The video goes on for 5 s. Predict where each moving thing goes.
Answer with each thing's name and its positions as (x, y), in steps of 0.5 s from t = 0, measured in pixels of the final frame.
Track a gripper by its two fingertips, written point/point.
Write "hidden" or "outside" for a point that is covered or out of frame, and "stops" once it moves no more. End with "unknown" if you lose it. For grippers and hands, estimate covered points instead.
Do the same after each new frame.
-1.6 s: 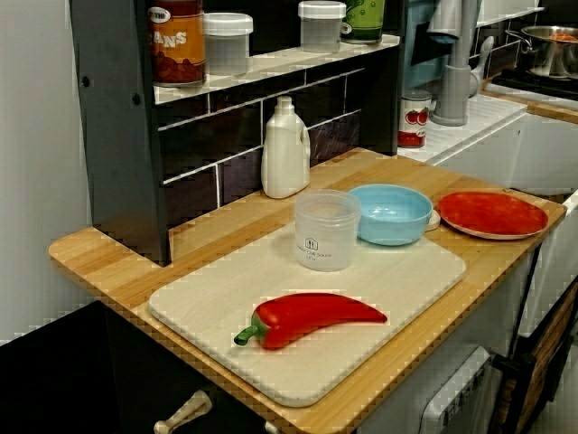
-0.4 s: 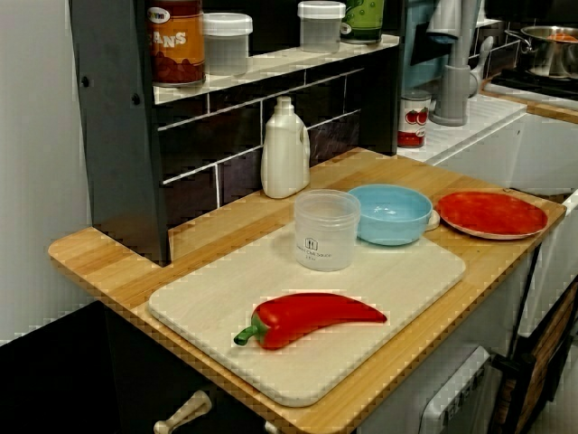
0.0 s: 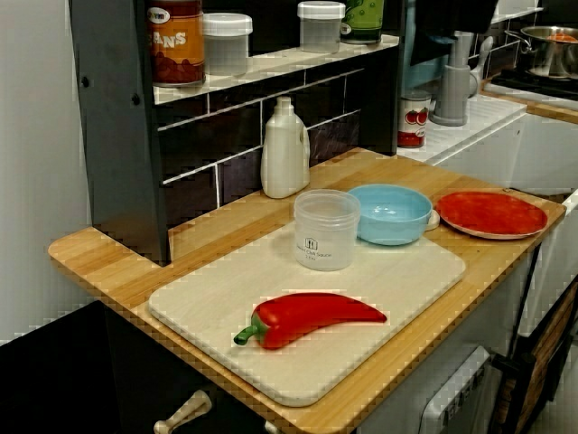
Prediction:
black robot gripper: (433, 35)/(471, 31) (428, 61)/(465, 56) (423, 86)/(459, 80) (417, 112)/(453, 105) (415, 136)/(451, 128) (414, 160)/(451, 150) (412, 177)/(448, 167) (407, 184)/(442, 174) (402, 191)/(436, 182) (393, 195)/(428, 186) (388, 196)/(423, 188)

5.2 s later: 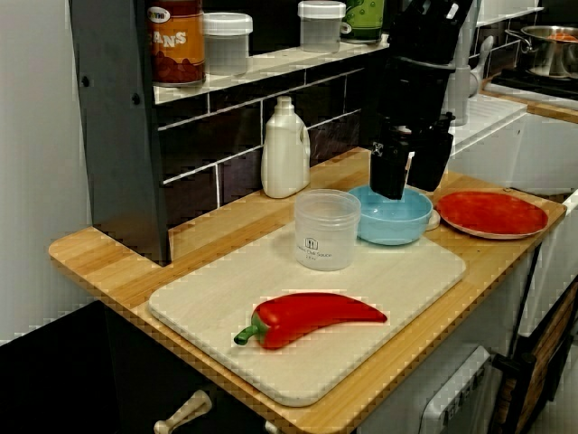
light blue bowl: (389, 214) (389, 214) (395, 207) (409, 190) (423, 173) (459, 162) (510, 155) (553, 147) (564, 137) (576, 128) (576, 132)
black robot gripper: (386, 196)/(421, 189) (389, 204)/(421, 195) (399, 202)/(428, 193) (420, 185)/(442, 179) (440, 169)/(457, 164) (480, 159)/(491, 155) (533, 152)/(539, 149) (576, 145)/(576, 142) (576, 135)/(576, 133) (576, 126)/(576, 124) (576, 130)/(576, 129)

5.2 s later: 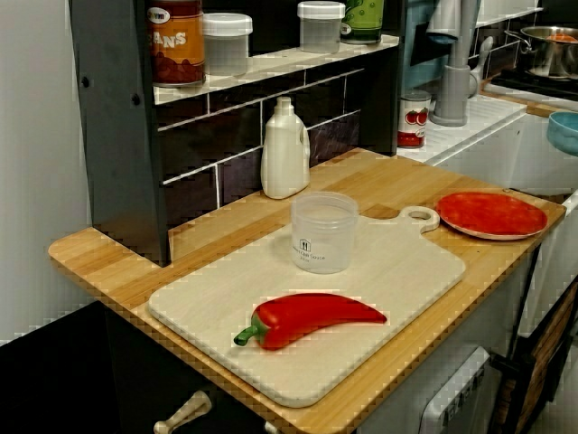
light blue bowl: (576, 135) (550, 136) (522, 137) (509, 148) (507, 166) (507, 181) (507, 196) hidden hidden hidden hidden
black robot gripper: (576, 134)/(576, 132) (558, 136)/(563, 136) (537, 138)/(549, 140) (528, 150)/(541, 153) (526, 168)/(538, 172) (526, 182)/(538, 186) (526, 196)/(538, 200) (520, 203)/(536, 208) (510, 205)/(535, 212) (500, 208)/(533, 217) (500, 197)/(535, 207)

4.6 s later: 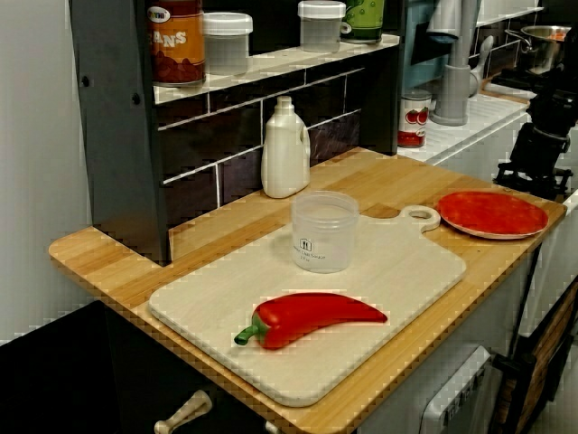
black robot gripper: (499, 208)/(533, 218) (501, 194)/(536, 204) (504, 178)/(541, 185) (510, 156)/(548, 157) (512, 148)/(552, 146) (514, 142)/(555, 140) (499, 142)/(541, 140) (481, 144)/(523, 140) (463, 146)/(505, 141) (426, 146)/(468, 139) (390, 146)/(431, 137)

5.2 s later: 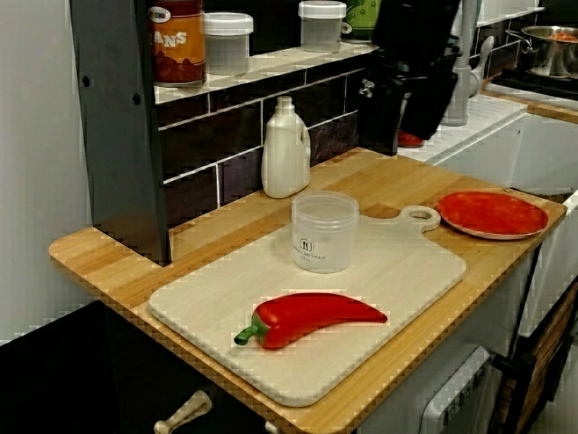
clear plastic jar: (324, 231) (324, 231) (324, 231) (324, 231) (324, 231) (324, 231) (324, 231) (324, 231) (324, 231) (327, 231) (339, 226)
black robot gripper: (375, 146)/(416, 137) (359, 157)/(402, 147) (344, 167)/(388, 157) (328, 177)/(374, 168) (327, 185)/(372, 176) (328, 193)/(372, 184) (322, 198)/(366, 189) (318, 206)/(362, 198) (316, 217)/(360, 209) (318, 225)/(361, 218) (338, 221)/(371, 216)

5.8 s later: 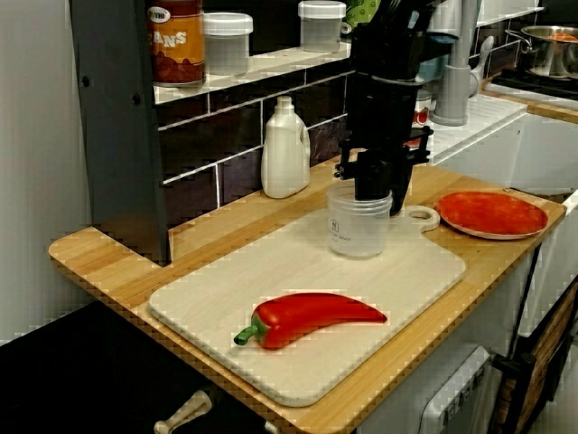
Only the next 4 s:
clear plastic jar: (359, 220) (381, 200) (403, 180) (421, 164) (419, 167) (418, 169) (417, 172) stops
black robot gripper: (370, 213)/(387, 212) (393, 194)/(409, 194) (416, 175)/(431, 176) (434, 160)/(448, 162) (431, 160)/(447, 161) (428, 160)/(445, 160) (428, 153)/(454, 151) (430, 144)/(466, 139) (431, 139)/(473, 132)

